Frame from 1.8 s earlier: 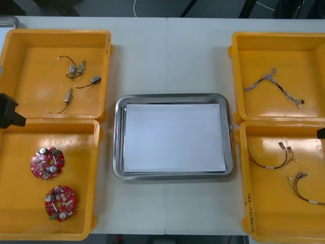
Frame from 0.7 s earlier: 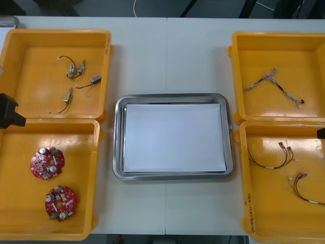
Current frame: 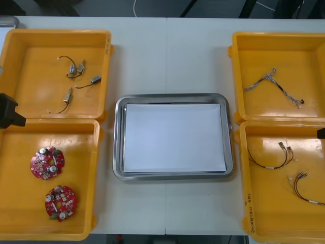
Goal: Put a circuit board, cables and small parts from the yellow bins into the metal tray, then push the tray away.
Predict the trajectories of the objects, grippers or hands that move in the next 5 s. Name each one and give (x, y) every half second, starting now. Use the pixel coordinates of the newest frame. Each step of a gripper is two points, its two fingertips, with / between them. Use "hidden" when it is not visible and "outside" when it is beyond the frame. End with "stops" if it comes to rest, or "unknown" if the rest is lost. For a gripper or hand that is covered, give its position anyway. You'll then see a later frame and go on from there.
robot's left gripper: (23, 124)/(3, 125) (23, 124)/(3, 125) (23, 124)/(3, 125) (23, 124)/(3, 125) (23, 125)/(3, 126) (23, 130)/(3, 132) (31, 135)/(11, 136) (41, 141)/(22, 146) (51, 156)/(33, 161) (62, 164)/(44, 170) (64, 168)/(46, 174)
robot's right gripper: (318, 136)/outside (318, 136)/outside (318, 136)/outside (318, 136)/outside (318, 135)/outside (317, 135)/outside (322, 140)/outside (321, 157)/outside outside outside (321, 173)/outside

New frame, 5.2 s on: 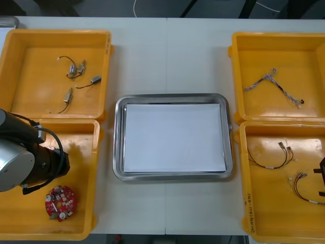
red round circuit board: (47, 163) (47, 163) (47, 163) (47, 163) (49, 162) (51, 161) hidden hidden (89, 121) (108, 129) (133, 137)
robot's left gripper: (65, 168)/(47, 174) (66, 166)/(49, 173) (66, 169)/(49, 175) (65, 167)/(48, 174) (63, 168)/(51, 172) (59, 169)/(55, 170) (52, 170)/(47, 172) (52, 152)/(47, 154) (83, 135)/(78, 136) (114, 146)/(109, 144) (142, 155)/(137, 153)
robot's right gripper: (315, 173)/(320, 193) (313, 176)/(315, 195) (312, 181)/(311, 199) (308, 185)/(307, 203) (303, 189)/(302, 207) (303, 191)/(302, 209) (303, 191)/(302, 208) (304, 189)/(302, 206) (303, 190)/(302, 207) (303, 189)/(302, 206) (307, 195)/(307, 203)

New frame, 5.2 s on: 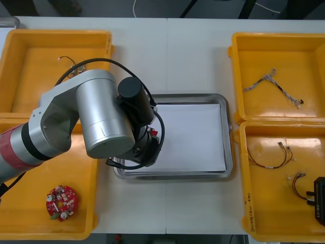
red round circuit board: (143, 141) (145, 147) stops
red and black wire harness: (307, 193) (307, 190) (309, 193) (313, 189) (313, 167) (314, 145) (301, 135) (265, 141) (234, 141) (219, 145) (204, 148)
robot's left gripper: (145, 156)/(140, 155) (149, 160)/(145, 158) (152, 162)/(143, 158) (154, 164)/(139, 157) (144, 153)/(127, 147) (132, 126)/(114, 123) (106, 103)/(88, 102) (79, 87)/(61, 87) (66, 87)/(50, 84) (67, 87)/(52, 86) (70, 92)/(56, 91)
robot's right gripper: (307, 197)/(307, 202) (308, 194)/(309, 195) (305, 203)/(305, 204) (322, 197)/(323, 198) outside outside (312, 135)/(313, 134) (274, 139)/(275, 138) (241, 137)/(241, 136) (204, 145)/(205, 144) (196, 143)/(196, 142)

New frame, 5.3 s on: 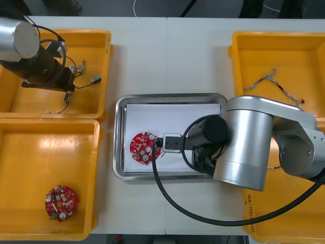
small metal solenoid with wire: (66, 100) (66, 100) (66, 100) (65, 99) (62, 97) (48, 89) (45, 84) (78, 100) (111, 115) (129, 123) (135, 125)
robot's left gripper: (74, 90)/(59, 88) (76, 99)/(62, 97) (77, 102)/(63, 100) (72, 100)/(68, 100) (68, 97)/(64, 97) (54, 90)/(50, 90) (54, 86)/(49, 84) (88, 92)/(83, 91) (119, 114)/(114, 112) (137, 123)/(133, 122) (143, 124)/(138, 123)
robot's right gripper: (198, 147)/(198, 146) (199, 145)/(199, 144) (201, 154)/(200, 138) (201, 152)/(201, 135) (202, 149)/(202, 132) (216, 139)/(218, 120) (222, 100)/(229, 80) (264, 72)/(276, 56) (299, 71)/(315, 59) (305, 76)/(321, 67) (306, 72)/(319, 62)

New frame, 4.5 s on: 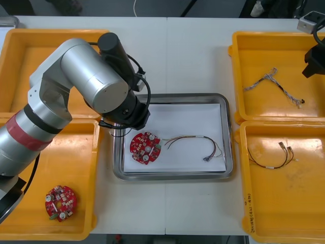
small metal solenoid with wire: (129, 123) (135, 125) stops
twisted grey and black cable: (284, 90) (284, 90) (284, 90) (284, 90) (284, 90) (284, 90) (284, 90) (284, 90) (284, 90) (287, 88) (298, 76)
robot's left gripper: (137, 123)/(133, 122) (143, 124)/(138, 123) (141, 124)/(136, 122) (146, 124)/(132, 120) (143, 119)/(128, 115) (121, 99)/(104, 98) (94, 89)/(77, 90) (78, 78)/(61, 78) (74, 70)/(59, 69) (74, 66)/(59, 66) (73, 66)/(59, 67)
robot's right gripper: (305, 76)/(321, 67) (306, 72)/(319, 62) (300, 71)/(313, 63) (292, 79)/(305, 73) (283, 87)/(294, 81) (278, 88)/(289, 82) (275, 95)/(286, 89) (274, 94)/(285, 88) (280, 92)/(281, 92) (281, 90)/(281, 90) (303, 84)/(304, 83)

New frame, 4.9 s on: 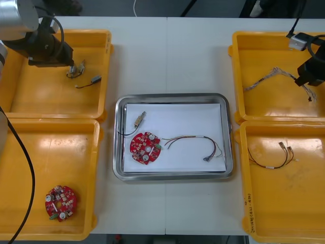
twisted grey and black cable: (297, 82) (301, 52) (277, 36) (227, 64) (196, 94) (192, 112) (193, 117) (193, 118) (193, 119) hidden hidden
small metal solenoid with wire: (71, 68) (71, 68) (72, 68) (74, 68) (74, 68) (74, 66) (70, 60) (63, 56) (56, 52) (57, 54) (58, 54)
small metal solenoid with wire: (80, 70) (80, 70) (80, 70) (81, 70) (81, 70) (82, 69) (85, 67) (88, 67) stops
robot's left gripper: (73, 66)/(59, 66) (75, 68)/(60, 68) (76, 71)/(62, 71) (79, 74)/(65, 74) (76, 71)/(71, 71) (76, 73)/(72, 73) (72, 64)/(68, 64) (60, 59)/(56, 58) (58, 59)/(53, 58) (59, 60)/(54, 59) (60, 61)/(55, 60)
robot's right gripper: (297, 85)/(297, 85) (315, 59)/(316, 59) (282, 37)/(282, 37) (227, 58)/(227, 57) (202, 93)/(202, 93) (194, 110)/(194, 110) (195, 115)/(195, 115) (194, 123)/(194, 114) (197, 129)/(196, 114) (195, 121)/(194, 106) (195, 121)/(194, 105)

